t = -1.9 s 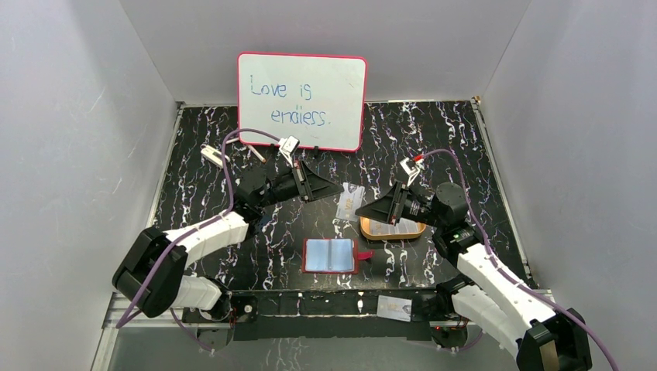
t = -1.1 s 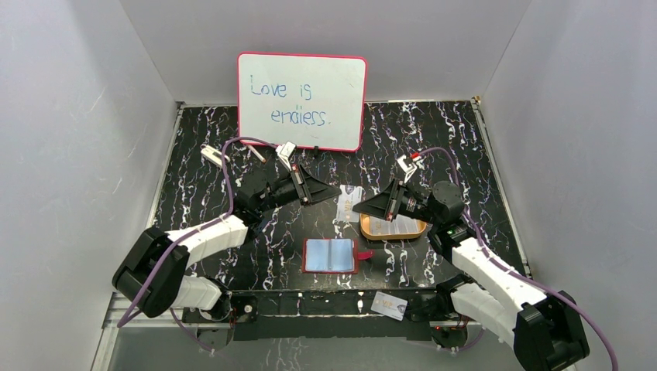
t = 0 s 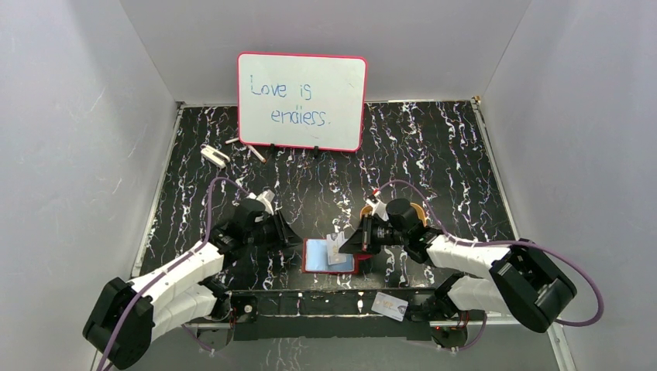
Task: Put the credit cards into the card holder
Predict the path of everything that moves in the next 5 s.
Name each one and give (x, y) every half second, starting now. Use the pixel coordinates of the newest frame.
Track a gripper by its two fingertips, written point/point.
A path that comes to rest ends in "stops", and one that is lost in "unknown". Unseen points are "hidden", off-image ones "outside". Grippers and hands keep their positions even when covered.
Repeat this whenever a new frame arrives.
robot's right gripper: (340, 249)/(340, 249) (339, 252)/(339, 252) (339, 254)/(339, 254) (336, 254)/(336, 254) (333, 254)/(333, 254) (338, 255)/(338, 255) (339, 255)/(339, 255) (335, 256)/(335, 256) stops

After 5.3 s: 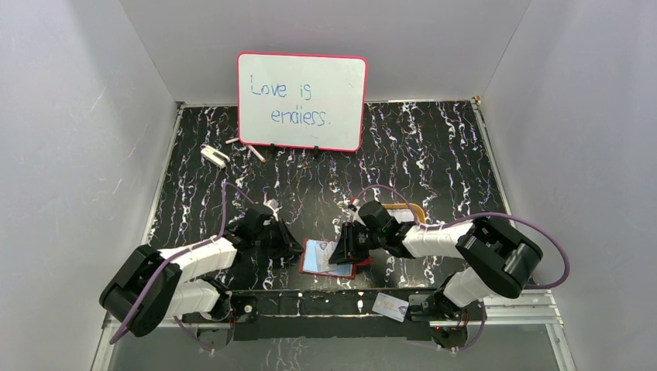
silver credit card: (327, 257) (325, 259) (324, 259) (324, 257) (321, 254) (318, 255) stops
robot's right gripper: (329, 261)/(334, 262) (328, 263)/(329, 264) (327, 263)/(327, 263) (327, 259)/(327, 259) (323, 258)/(323, 258) (320, 255)/(328, 257) (321, 253)/(329, 255) (319, 254)/(325, 255) (316, 255)/(322, 255) (326, 244)/(333, 245) (341, 259)/(349, 259)

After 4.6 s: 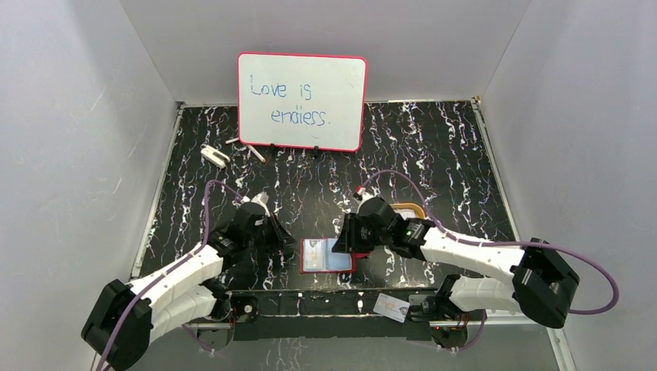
red card holder with blue sleeves: (327, 256) (327, 256) (327, 256) (327, 256) (327, 256) (327, 256) (327, 256) (327, 256) (327, 256) (323, 255) (314, 255)
robot's left gripper: (295, 242)/(296, 241) (310, 242)/(312, 241) (307, 250)/(309, 249) (308, 250)/(309, 250) (308, 250)/(309, 250) (307, 251)/(309, 250) (307, 251)/(308, 251) (307, 251)/(308, 251) (307, 251)/(308, 251) (304, 251)/(305, 250) (301, 249)/(302, 248)
robot's right gripper: (333, 249)/(340, 249) (340, 256)/(349, 256) (337, 247)/(345, 247) (333, 256)/(342, 256) (323, 256)/(329, 256) (328, 247)/(335, 247) (339, 254)/(347, 254) (341, 255)/(348, 255) (338, 258)/(341, 258) (330, 255)/(333, 255) (320, 249)/(325, 249)

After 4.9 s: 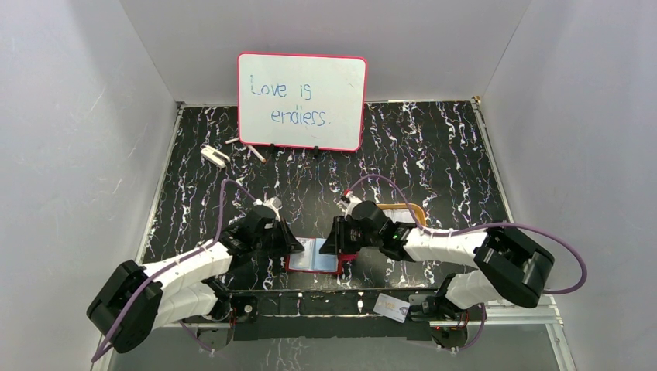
robot's left gripper: (302, 249)/(304, 248) (290, 247)/(292, 246) (293, 251)/(295, 250) (297, 251)/(298, 251) (297, 252)/(299, 251) (294, 251)/(295, 250) (288, 242)/(291, 241) (279, 233)/(283, 232) (282, 230)/(287, 229) (302, 236)/(308, 235) (303, 239)/(308, 238)
robot's right gripper: (320, 250)/(325, 250) (324, 254)/(333, 254) (327, 256)/(336, 256) (325, 255)/(333, 256) (322, 248)/(329, 250) (319, 248)/(326, 250) (310, 249)/(315, 249) (300, 249)/(308, 249) (311, 237)/(319, 236) (376, 280)/(395, 281) (386, 290)/(416, 296)

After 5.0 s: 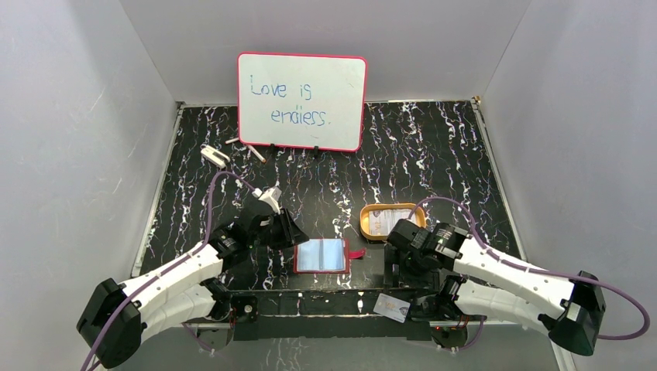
silver credit card: (391, 307) (391, 307) (391, 307) (391, 307) (391, 307) (390, 307) (384, 305) (381, 304) (381, 304) (381, 304) (372, 306)
robot's right gripper: (386, 290)/(416, 295) (382, 296)/(409, 306) (381, 297)/(409, 308) (382, 298)/(411, 309) (383, 299)/(412, 310) (384, 302)/(406, 310) (376, 298)/(398, 306) (377, 301)/(400, 309) (377, 299)/(400, 307) (374, 288)/(399, 295) (375, 293)/(396, 299)

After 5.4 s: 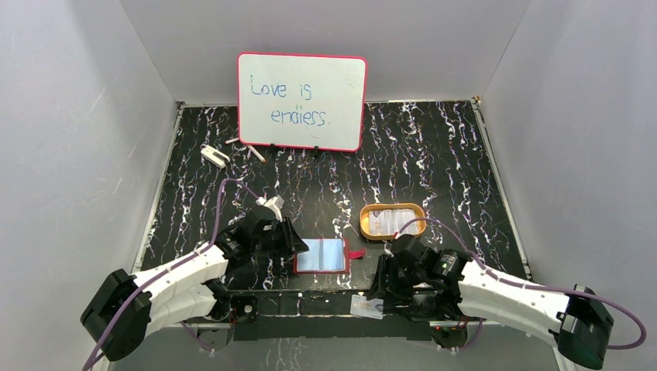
silver credit card: (366, 306) (365, 306) (364, 306) (362, 306) (361, 305) (355, 304) (348, 302) (343, 304) (342, 302) (340, 282) (338, 263)
robot's left gripper: (303, 250)/(308, 248) (333, 276)/(337, 277) (330, 303)/(345, 303) (339, 308)/(350, 304) (350, 308)/(355, 306) (351, 301)/(352, 301) (339, 300)/(339, 301) (331, 305)/(331, 306) (332, 301)/(333, 303) (334, 294)/(334, 295) (292, 250)/(308, 251)
robot's right gripper: (368, 298)/(384, 303) (365, 298)/(382, 305) (365, 298)/(382, 305) (363, 298)/(380, 305) (364, 299)/(378, 305) (361, 293)/(378, 300) (339, 280)/(348, 276) (340, 289)/(340, 284) (343, 293)/(343, 287) (345, 293)/(345, 293) (340, 255)/(340, 255)

